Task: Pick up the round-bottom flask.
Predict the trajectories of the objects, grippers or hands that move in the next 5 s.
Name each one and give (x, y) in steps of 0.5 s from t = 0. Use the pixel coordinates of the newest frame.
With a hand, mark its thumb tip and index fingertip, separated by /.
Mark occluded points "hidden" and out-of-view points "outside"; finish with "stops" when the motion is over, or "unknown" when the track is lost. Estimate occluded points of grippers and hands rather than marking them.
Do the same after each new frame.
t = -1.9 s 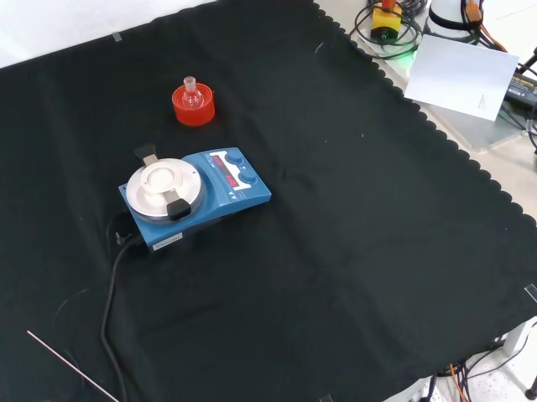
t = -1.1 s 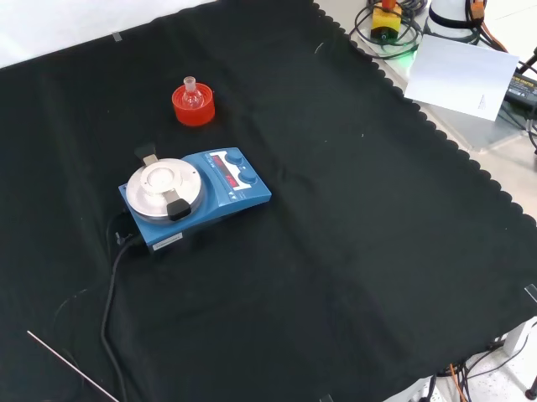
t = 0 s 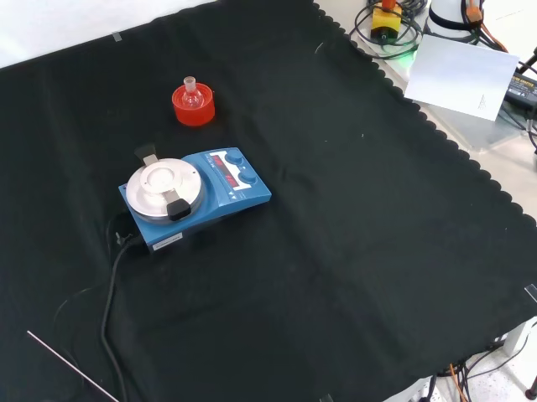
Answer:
white robot hand: outside outside outside outside (203, 20)/(164, 8) (196, 28)/(161, 17) (194, 48)/(162, 38) (193, 62)/(161, 51) (193, 68)/(160, 54) (197, 73)/(163, 60) (200, 79)/(166, 65)

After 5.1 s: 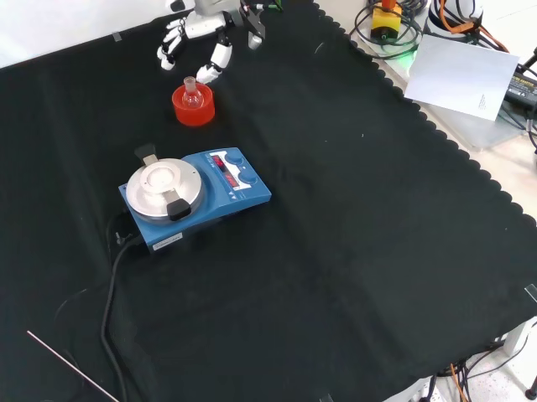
round-bottom glass flask: (192, 94) (192, 94) (192, 94) (192, 94) (192, 94) (192, 94) (192, 93) (191, 93) (189, 94) (187, 90) (186, 78)
white robot hand: (201, 80)/(167, 66) (202, 88)/(167, 75) (202, 91)/(168, 77) (202, 92)/(169, 78) (202, 92)/(170, 80) (200, 92)/(172, 82) (198, 91)/(173, 82) (196, 91)/(174, 82) (194, 91)/(177, 83) (193, 88)/(179, 80) (193, 76)/(178, 68)

